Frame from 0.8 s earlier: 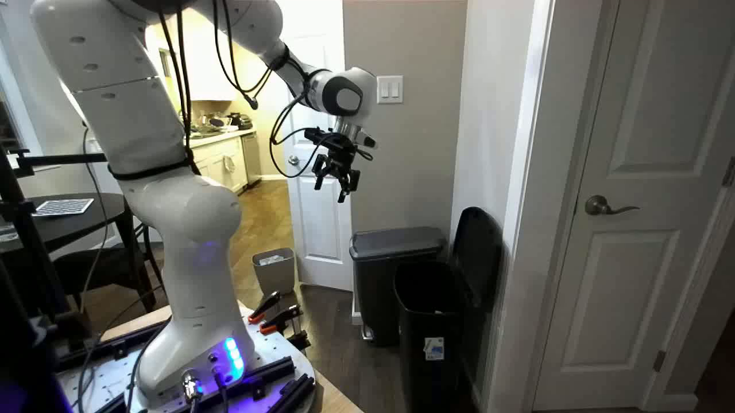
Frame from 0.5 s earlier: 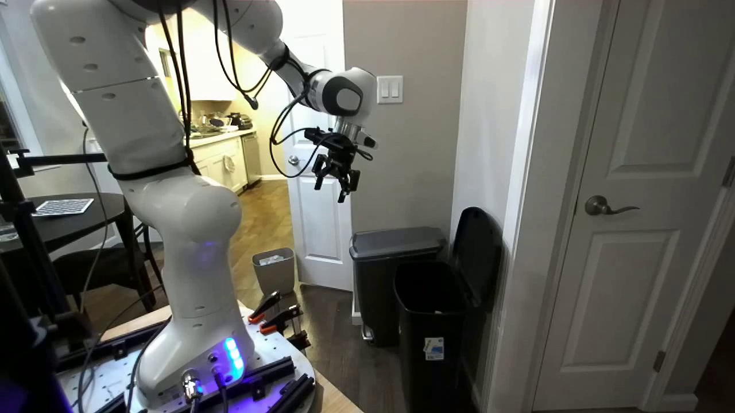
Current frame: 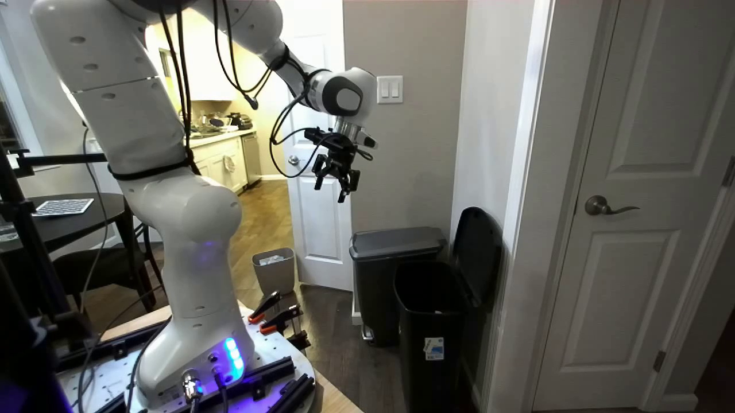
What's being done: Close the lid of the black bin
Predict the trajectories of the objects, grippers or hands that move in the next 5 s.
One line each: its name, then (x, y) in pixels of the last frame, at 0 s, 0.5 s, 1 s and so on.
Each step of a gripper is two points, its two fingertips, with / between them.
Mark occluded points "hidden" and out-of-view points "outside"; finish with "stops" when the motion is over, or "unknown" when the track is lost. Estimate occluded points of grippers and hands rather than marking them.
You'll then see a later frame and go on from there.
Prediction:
gripper: (340, 203)/(319, 191) (340, 203)/(319, 191) (350, 199)/(329, 188) (388, 195)/(366, 186) (413, 192)/(391, 182) (414, 192)/(392, 182) (416, 191)/(394, 182) (439, 195)/(415, 187) (461, 204)/(436, 200) stops

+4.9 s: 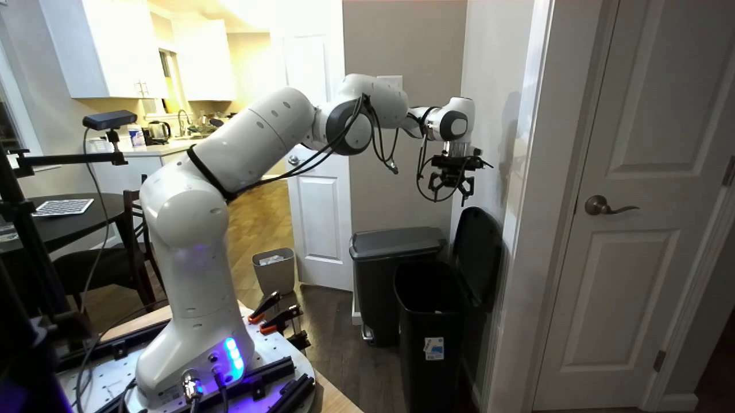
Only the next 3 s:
black bin lid: (477, 257) (477, 257) (477, 257) (477, 257) (471, 258) (461, 260) (450, 261)
gripper: (462, 207)/(437, 203) (472, 214)/(447, 210) (487, 217)/(462, 215) (492, 217)/(467, 217) (491, 220)/(466, 221) (479, 221)/(455, 219) (451, 217)/(429, 208)

